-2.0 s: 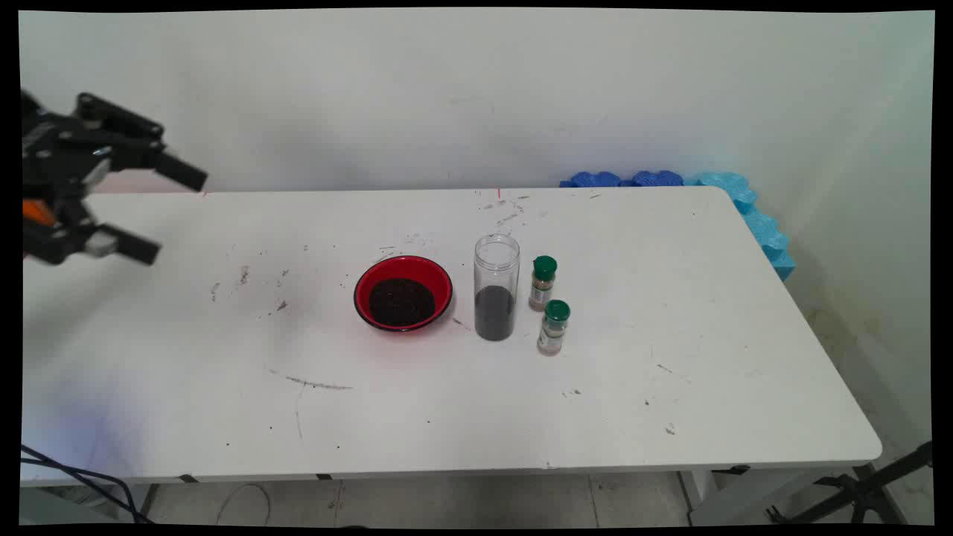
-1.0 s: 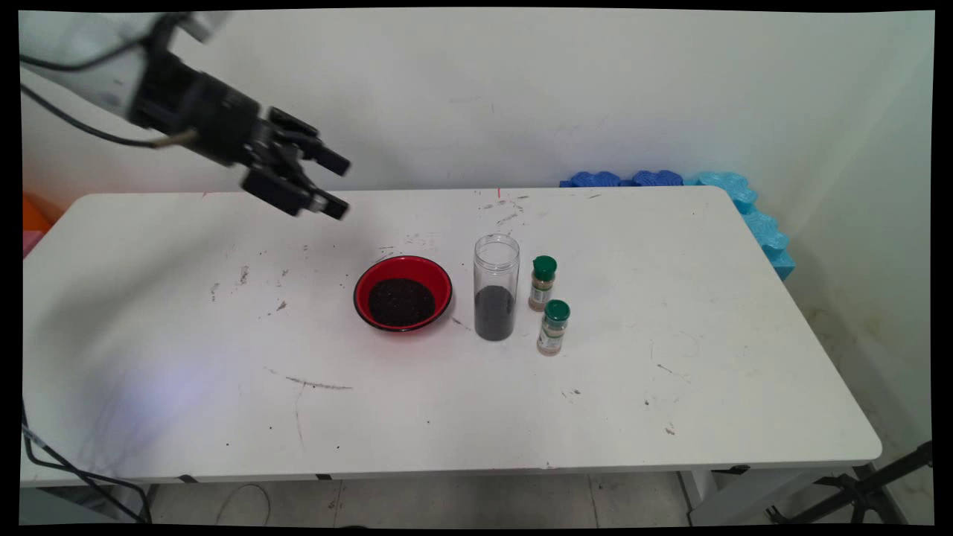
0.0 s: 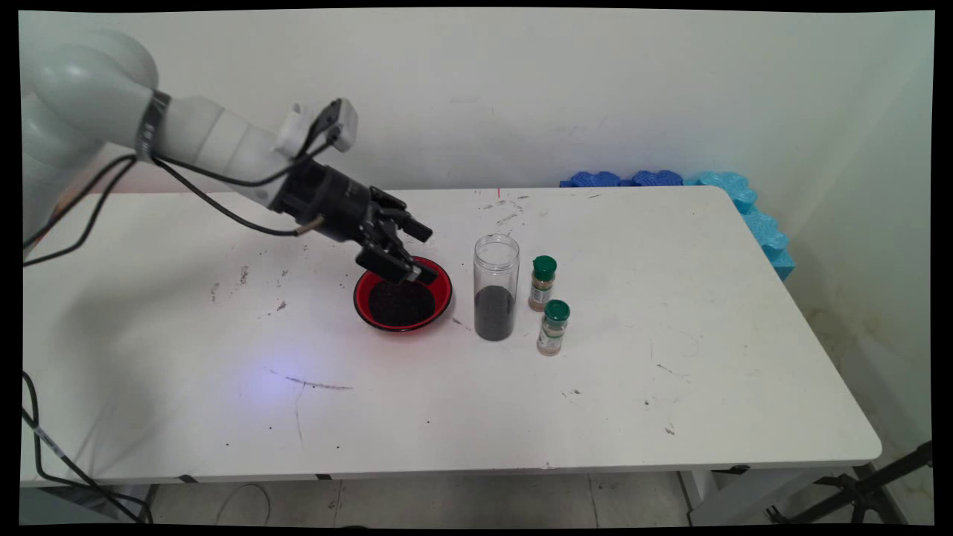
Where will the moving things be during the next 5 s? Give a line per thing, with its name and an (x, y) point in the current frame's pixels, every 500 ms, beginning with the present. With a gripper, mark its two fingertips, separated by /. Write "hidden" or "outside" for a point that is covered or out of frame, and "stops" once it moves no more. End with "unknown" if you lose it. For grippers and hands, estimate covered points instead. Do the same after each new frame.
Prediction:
clear plastic jar with black grains: (496, 287) (496, 287) (496, 287) (496, 287) (497, 286) (474, 269) (443, 242) (412, 210) (386, 206) (361, 203) (359, 231)
black two-finger gripper: (435, 280)/(430, 235) (463, 291)/(456, 248) (488, 295)/(479, 253) (496, 298)/(487, 255) (502, 293)/(491, 261) (479, 275)/(472, 244) (445, 245)/(441, 217) (412, 208)/(412, 184) (385, 199)/(386, 179) (358, 190)/(361, 173) (357, 212)/(359, 203)

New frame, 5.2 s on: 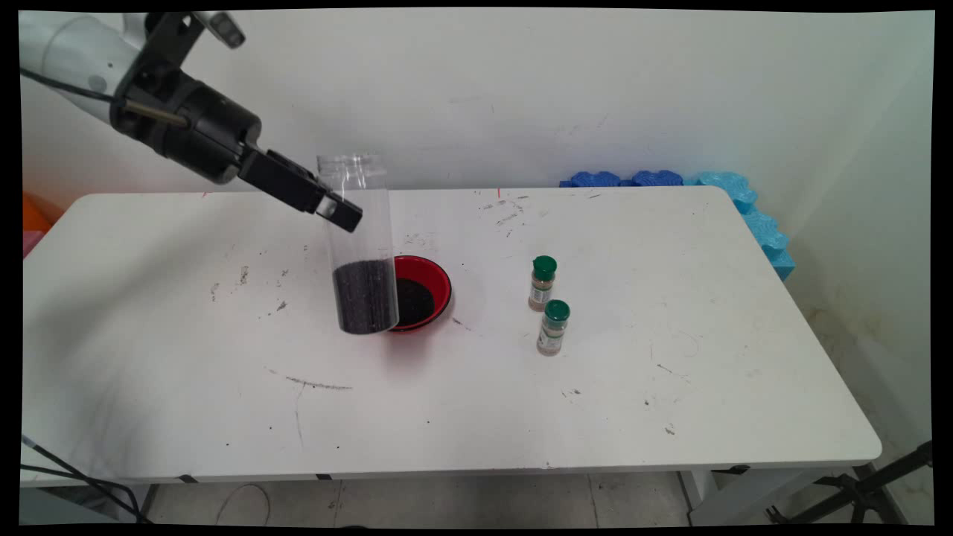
clear plastic jar with black grains: (359, 243) (369, 264) (392, 264) (402, 262) (405, 264) (406, 263) (407, 260) (411, 253) (417, 247) (424, 246) (432, 246)
black two-finger gripper: (357, 222)/(359, 216) (373, 240)/(370, 241) (399, 235)/(380, 253) (408, 230)/(384, 260) (408, 228)/(383, 266) (407, 226)/(382, 269) (405, 223)/(382, 269) (408, 219)/(388, 268) (411, 216)/(395, 266) (418, 216)/(402, 266) (424, 216)/(410, 266)

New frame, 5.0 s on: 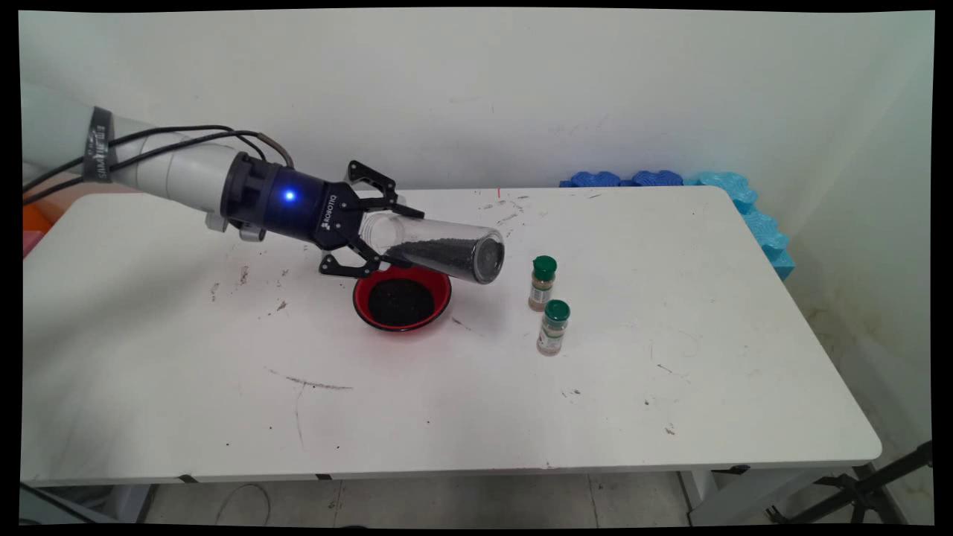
clear plastic jar with black grains: (432, 246) (441, 242) (447, 235) (448, 230) (446, 227) (444, 232) (442, 236) (440, 240) (437, 237) (436, 231) (440, 218)
black two-finger gripper: (424, 216)/(410, 266) (432, 212)/(420, 262) (437, 207)/(426, 257) (437, 203)/(427, 254) (436, 201)/(427, 252) (435, 201)/(423, 250) (436, 201)/(420, 246) (436, 201)/(416, 242) (438, 203)/(417, 234) (440, 205)/(422, 222) (443, 202)/(432, 203)

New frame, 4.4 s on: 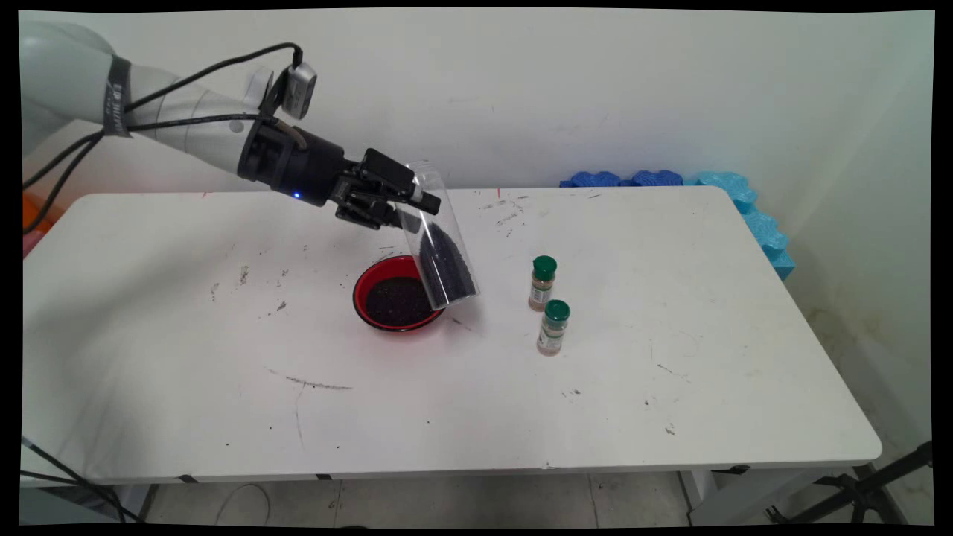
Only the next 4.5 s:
clear plastic jar with black grains: (435, 234) (439, 220) (443, 207) (451, 192) (461, 180) (471, 185) (476, 207) (482, 233) (489, 248) (497, 263)
black two-finger gripper: (439, 205)/(420, 226) (443, 203)/(430, 207) (446, 200)/(441, 187) (455, 193)/(450, 171) (465, 187)/(459, 158) (476, 192)/(468, 162) (483, 214)/(473, 184) (490, 239)/(478, 209) (498, 254)/(486, 225) (506, 270)/(494, 240)

